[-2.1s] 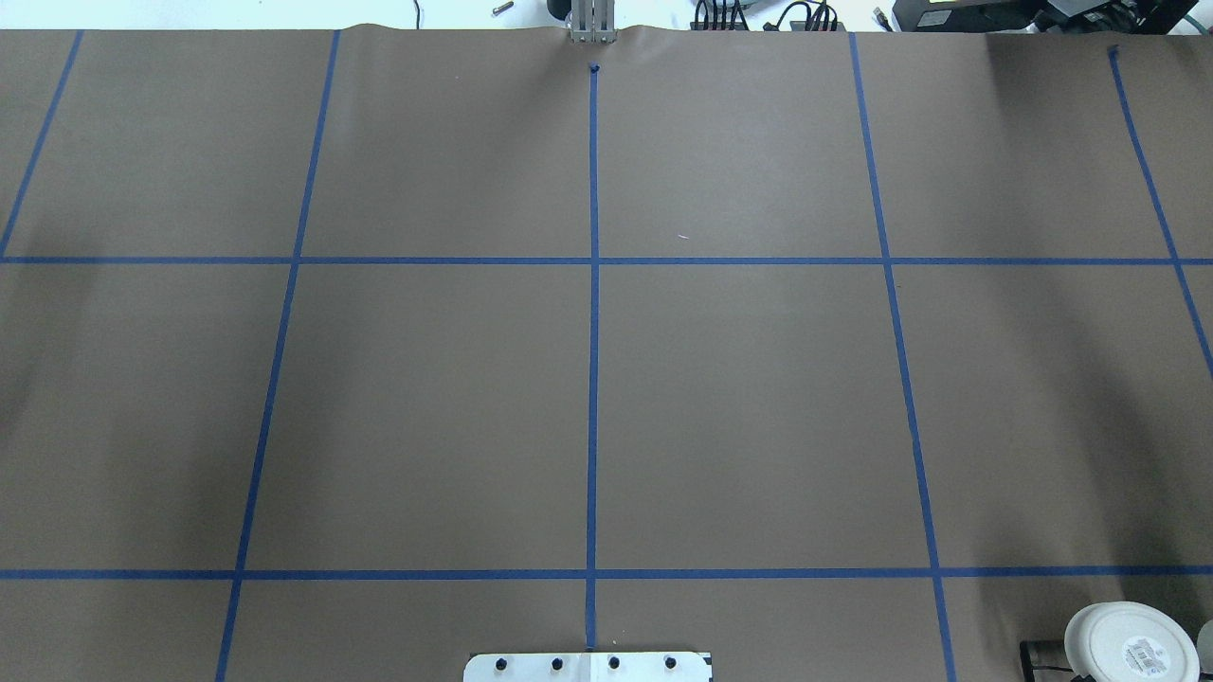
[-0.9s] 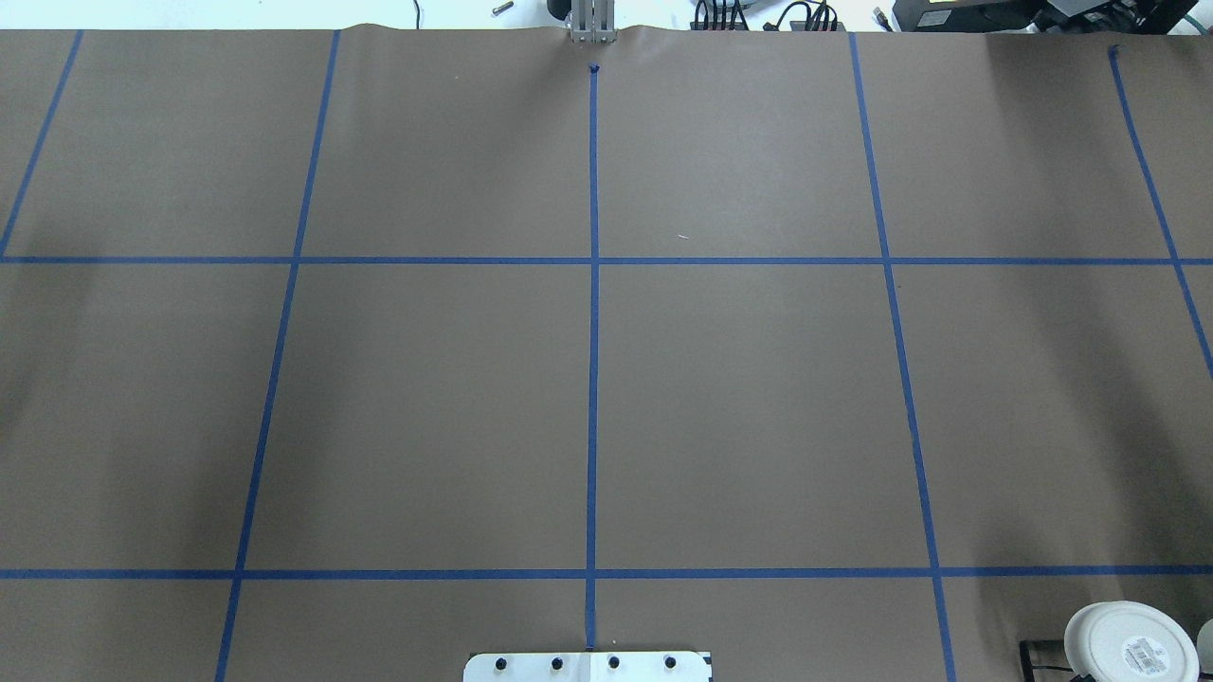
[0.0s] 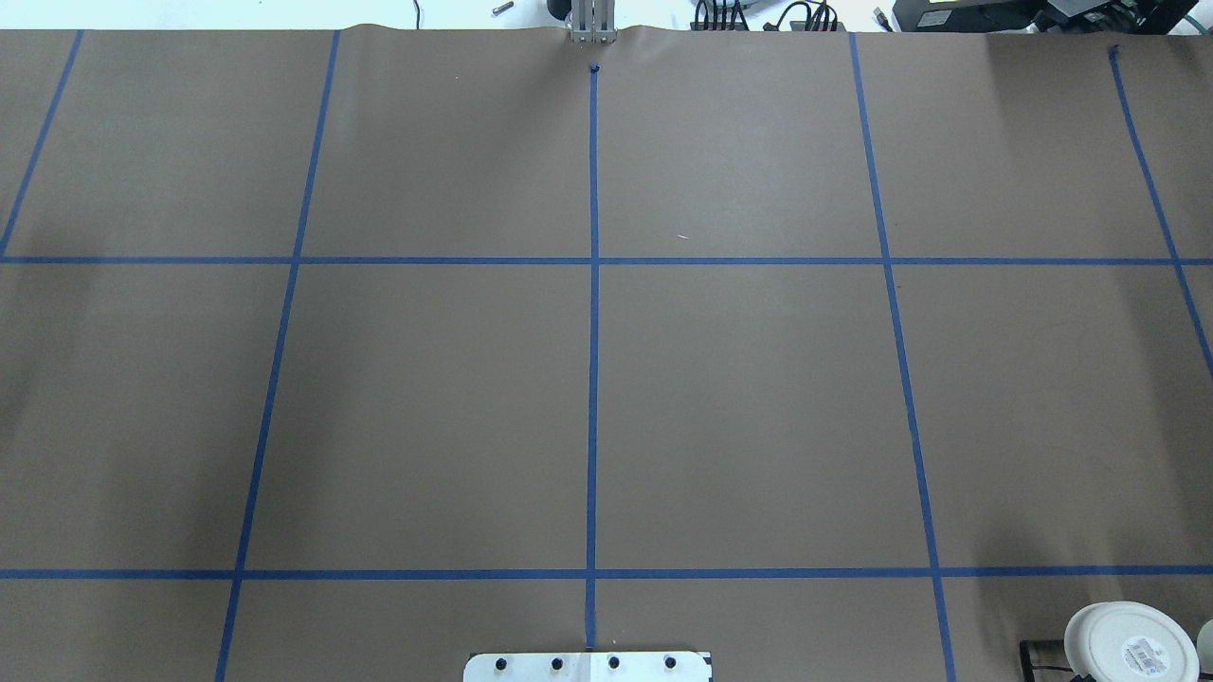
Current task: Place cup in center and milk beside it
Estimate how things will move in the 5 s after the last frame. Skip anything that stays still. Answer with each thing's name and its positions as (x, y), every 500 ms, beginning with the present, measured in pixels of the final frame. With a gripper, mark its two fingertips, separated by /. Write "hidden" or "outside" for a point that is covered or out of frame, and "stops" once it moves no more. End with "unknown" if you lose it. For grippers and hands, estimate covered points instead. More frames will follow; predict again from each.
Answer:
white mug: hidden hidden hidden hidden hidden (1018, 270) (717, 257) (600, 266) (585, 268) stops
robot's right gripper: outside outside outside outside outside (1102, 258)/(1105, 259) (714, 259)/(717, 261) (619, 268)/(621, 270) (594, 260)/(632, 286) (589, 251)/(648, 289) (593, 252)/(652, 291)

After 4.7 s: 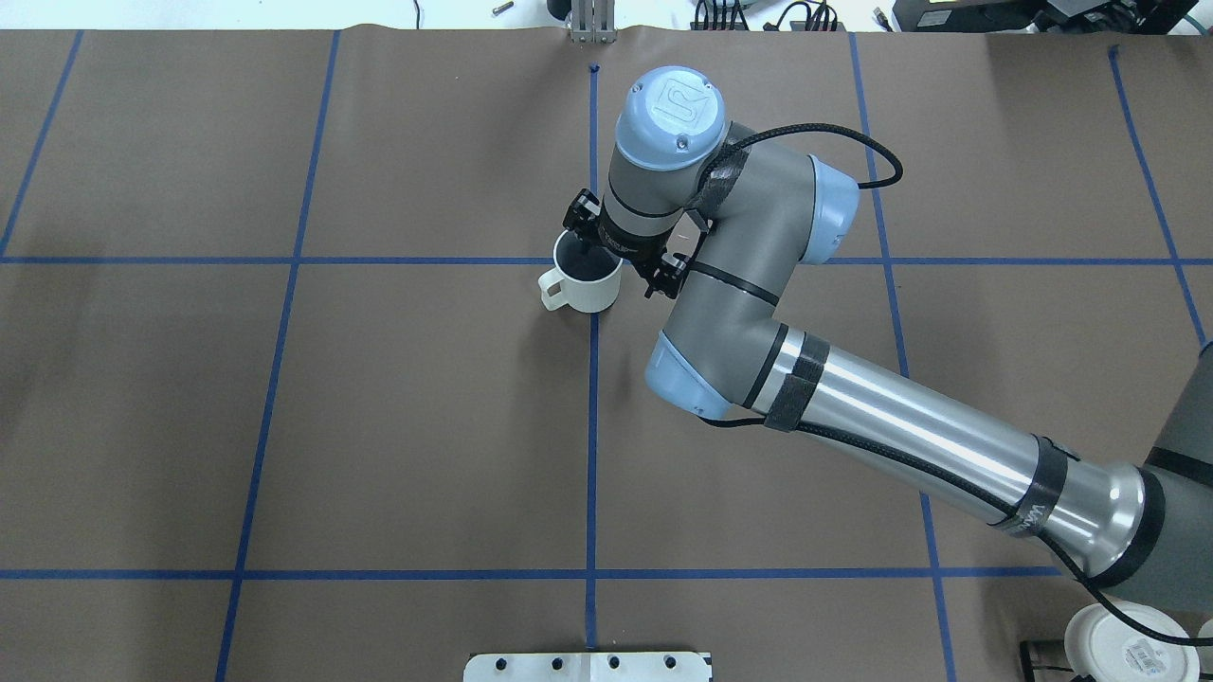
blue and white milk carton: hidden hidden hidden hidden hidden hidden (243, 150) (397, 143) (501, 141) (514, 158) (519, 197)
robot's left gripper: outside outside outside outside outside outside (74, 118)/(117, 113) (405, 115)/(440, 110) (487, 109)/(521, 102) (489, 127)/(523, 121) (499, 169)/(535, 163)
robot's right gripper: (591, 251)/(649, 290) (594, 253)/(653, 291) (598, 255)/(656, 293) (600, 255)/(659, 294) (636, 214)/(696, 256) (748, 174)/(810, 220) (880, 168)/(948, 207) (969, 172)/(1039, 203) (1009, 179)/(1080, 206) stops

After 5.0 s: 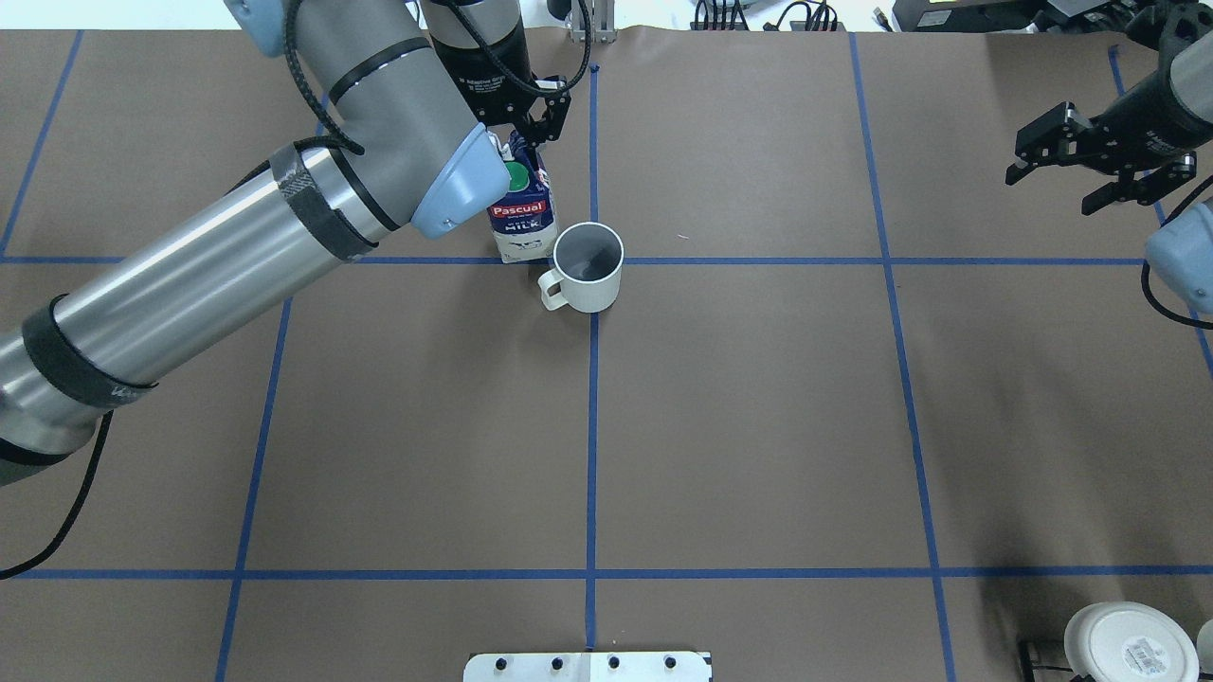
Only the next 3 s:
robot's left gripper: (499, 169)/(535, 163) (462, 160)/(539, 148) (213, 126)/(302, 127) outside/(6, 138) outside outside outside
robot's right gripper: (1010, 180)/(1081, 206) (1013, 178)/(1084, 205) (1091, 159)/(1164, 179) outside outside outside outside

